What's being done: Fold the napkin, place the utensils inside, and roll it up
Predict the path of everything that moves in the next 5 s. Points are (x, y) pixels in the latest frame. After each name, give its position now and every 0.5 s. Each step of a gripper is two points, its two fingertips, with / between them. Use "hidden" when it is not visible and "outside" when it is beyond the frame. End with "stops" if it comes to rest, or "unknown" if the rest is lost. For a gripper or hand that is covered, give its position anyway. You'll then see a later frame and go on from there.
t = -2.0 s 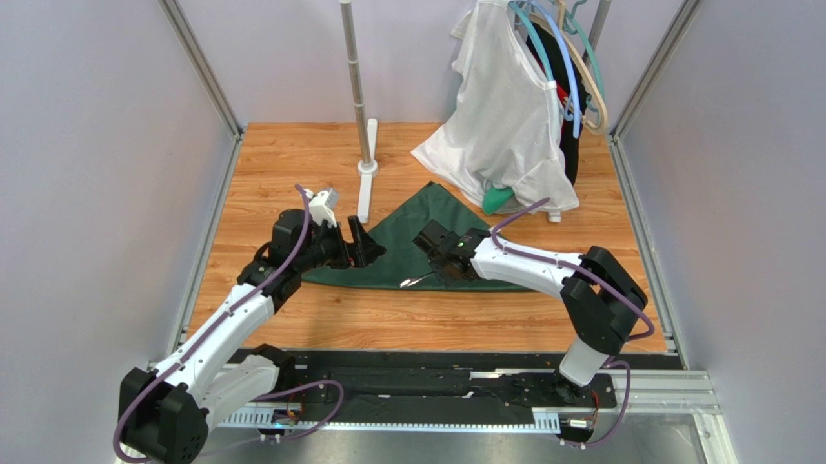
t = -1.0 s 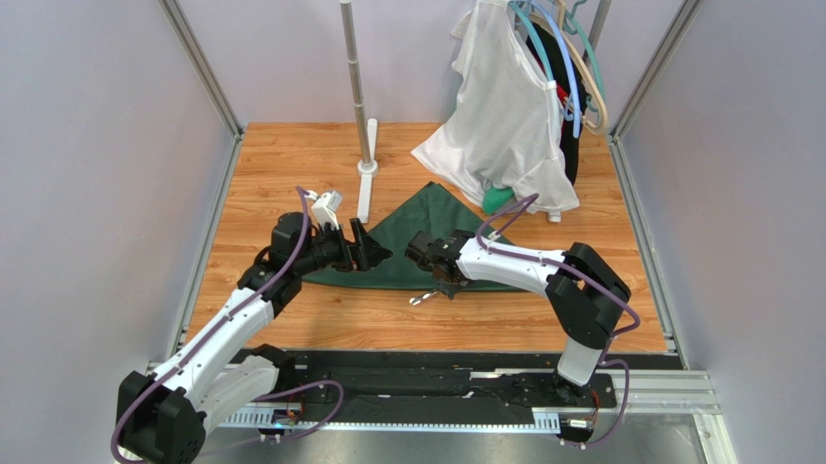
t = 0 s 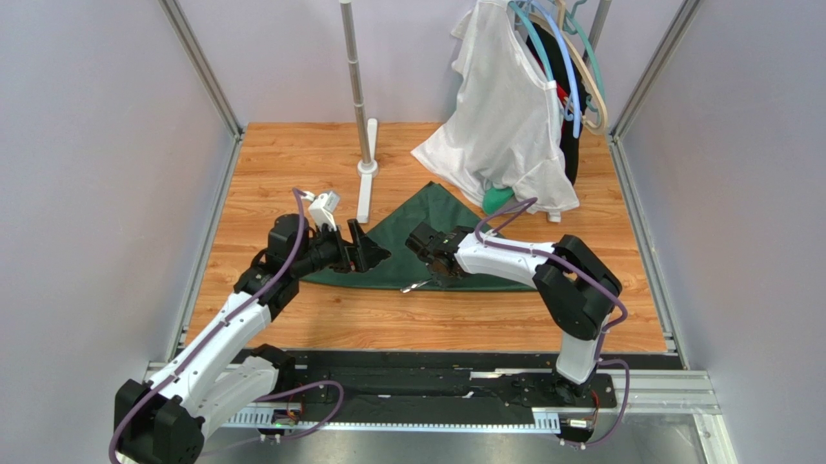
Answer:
robot's left gripper: (366, 251)/(389, 252) (364, 251)/(388, 252) (356, 247)/(381, 249) (350, 250)/(377, 252) (346, 243)/(375, 246) (340, 240)/(369, 247) stops
robot's right gripper: (439, 275)/(439, 275) (436, 268)/(441, 279) (454, 239)/(463, 260) (453, 245)/(472, 239) (436, 273)/(447, 257) (426, 286)/(433, 268) (427, 283)/(433, 266) (424, 279)/(429, 262) (426, 282)/(431, 265) (426, 282)/(431, 266) (419, 280)/(423, 265)

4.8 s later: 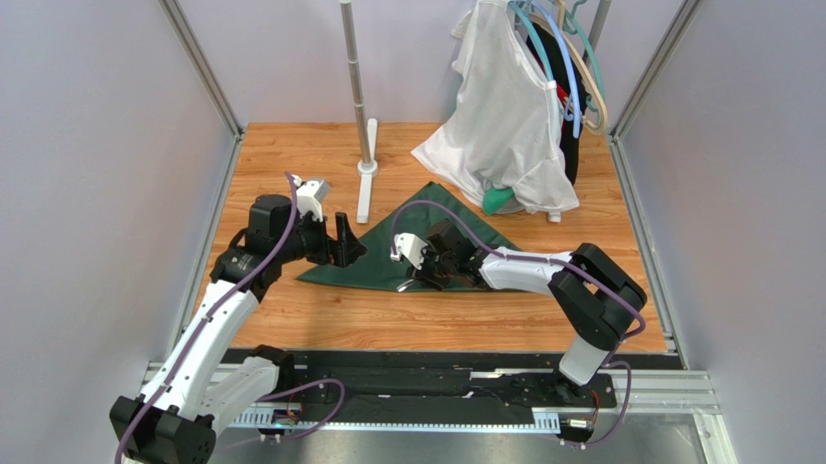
robot's right gripper: (422, 280)/(426, 266) (417, 280)/(421, 268) (420, 277)/(422, 270) (426, 276)/(428, 272) (424, 245)/(430, 241) (446, 260)/(454, 258) (452, 259)/(460, 257) (460, 263)/(469, 262) (452, 263)/(459, 263) stops

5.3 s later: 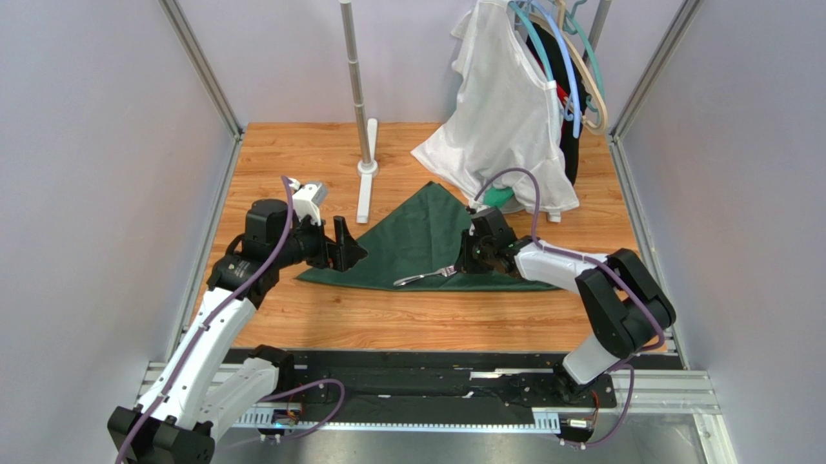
silver fork: (426, 276) (435, 281) (440, 278) (443, 278) stops
robot's left gripper: (338, 245)/(366, 251) (338, 246)/(366, 252) (338, 246)/(366, 252) (338, 247)/(366, 253) (336, 248)/(364, 252) (321, 277)/(351, 268) (304, 299)/(325, 279) (301, 302)/(313, 283) (299, 296)/(307, 281) (302, 291)/(307, 282) (304, 289)/(305, 287)
robot's right gripper: (457, 267)/(458, 267) (468, 276)/(469, 276) (474, 276)/(475, 276) (476, 277)/(477, 278) (476, 278)/(480, 279) (479, 275)/(494, 277) (470, 266)/(484, 267) (464, 262)/(477, 262) stops

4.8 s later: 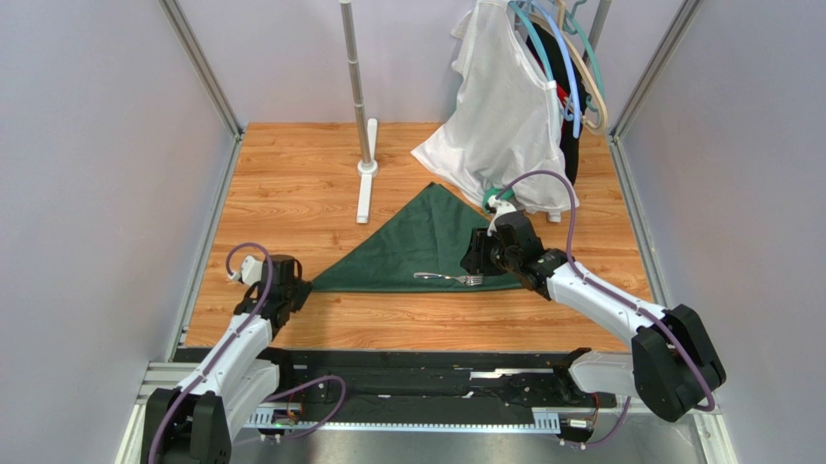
dark green napkin: (431, 250) (431, 250) (429, 250) (429, 250) (429, 250) (429, 250) (429, 250) (428, 250) (431, 250) (444, 249) (452, 249)
robot's left gripper: (303, 290)/(306, 285) (304, 287)/(304, 287) (299, 285)/(299, 285) (298, 285)/(298, 285) (299, 284)/(299, 284) (299, 283)/(299, 283) (298, 278)/(298, 278) (290, 269)/(290, 269) (319, 255)/(319, 255) (378, 239)/(378, 239) (429, 240)/(429, 240)
robot's right gripper: (462, 263)/(476, 263) (463, 264)/(477, 263) (460, 267)/(472, 266) (423, 271)/(434, 268) (413, 272)/(422, 269) (408, 279)/(417, 275) (410, 269)/(419, 265) (426, 250)/(436, 246) (456, 246)/(468, 244) (479, 244)/(491, 244) (489, 247)/(502, 247)

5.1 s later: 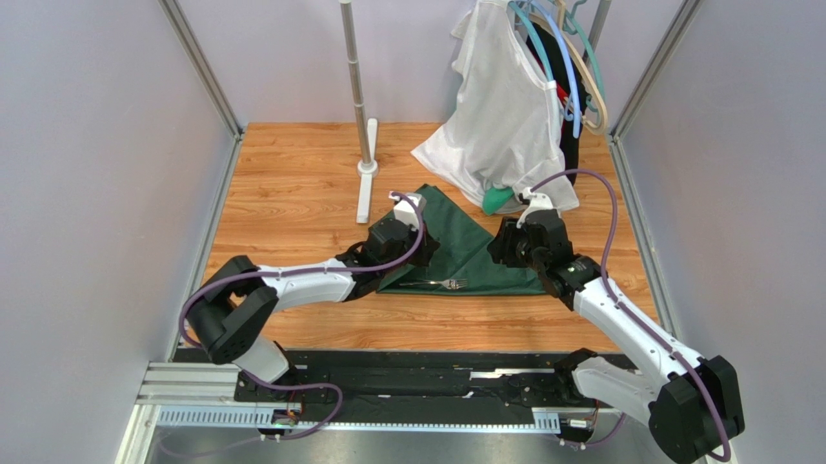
robot's left gripper: (439, 243)/(439, 243) (465, 259)/(465, 259) (475, 272)/(475, 272) (475, 277)/(475, 277) (475, 283)/(475, 283) (469, 277)/(481, 289) (470, 267)/(488, 285) (446, 247)/(468, 263) (399, 227)/(424, 233) (399, 233)/(424, 240) (400, 234)/(425, 241)
robot's right gripper: (490, 247)/(502, 248) (496, 249)/(509, 250) (497, 250)/(510, 251) (497, 250)/(510, 251) (497, 251)/(510, 251) (497, 251)/(510, 252) (517, 248)/(530, 251) (564, 270)/(573, 279) (558, 287)/(565, 297) stops

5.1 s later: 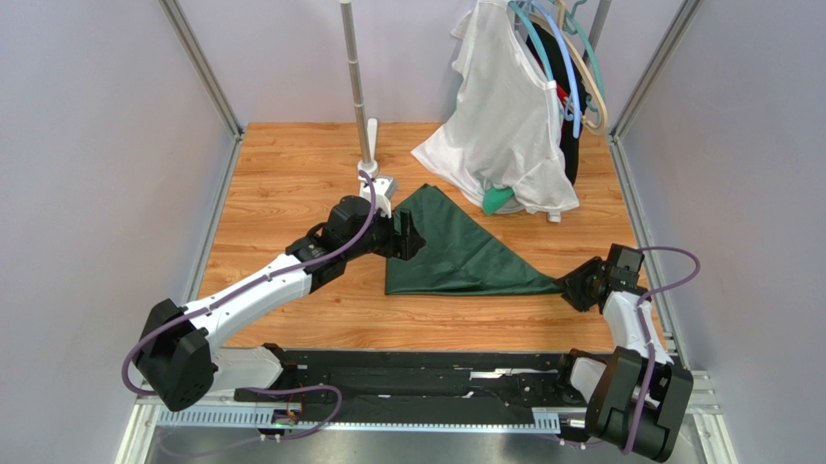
dark green napkin: (457, 250) (457, 250) (458, 251) (457, 251) (455, 250) (447, 247) (442, 246) (439, 245) (434, 245) stops
robot's left gripper: (400, 234)/(425, 241) (400, 234)/(425, 241) (400, 234)/(425, 241) (395, 234)/(419, 237) (354, 223)/(379, 224) (337, 224)/(364, 227) (332, 224)/(359, 226) (332, 224)/(358, 226) (332, 225)/(358, 227) (334, 243)/(359, 239) (337, 261)/(360, 255)
robot's right gripper: (556, 282)/(563, 293) (556, 284)/(561, 293) (560, 290)/(561, 292) (563, 278)/(563, 278) (535, 251)/(535, 251) (493, 242)/(493, 242) (467, 228)/(467, 228) (445, 230)/(445, 230) (418, 237)/(418, 237) (398, 250)/(398, 250) (391, 270)/(391, 270)

